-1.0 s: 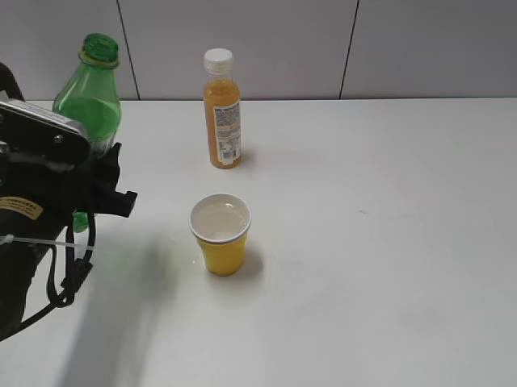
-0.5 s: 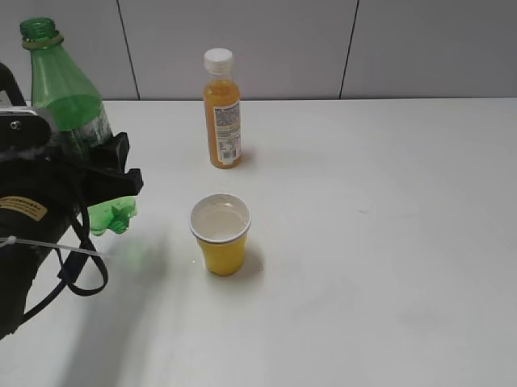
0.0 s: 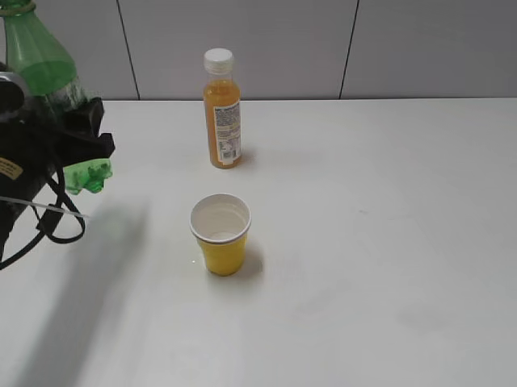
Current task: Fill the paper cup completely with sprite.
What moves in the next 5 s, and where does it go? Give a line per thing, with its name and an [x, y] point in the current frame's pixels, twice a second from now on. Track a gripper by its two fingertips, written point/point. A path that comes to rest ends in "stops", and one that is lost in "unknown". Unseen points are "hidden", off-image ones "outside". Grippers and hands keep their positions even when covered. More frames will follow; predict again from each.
green Sprite bottle: [53, 94] [89, 63] [113, 101] [113, 103] [114, 105] [113, 107] [109, 110] stops
robot's left gripper: [57, 99]/[96, 102] [94, 65]/[128, 70] [116, 98]/[147, 103] [117, 102]/[148, 107] [111, 96]/[153, 102] [96, 100]/[139, 108] [67, 116]/[113, 124] [46, 98]/[95, 112] outside/[43, 124] outside outside

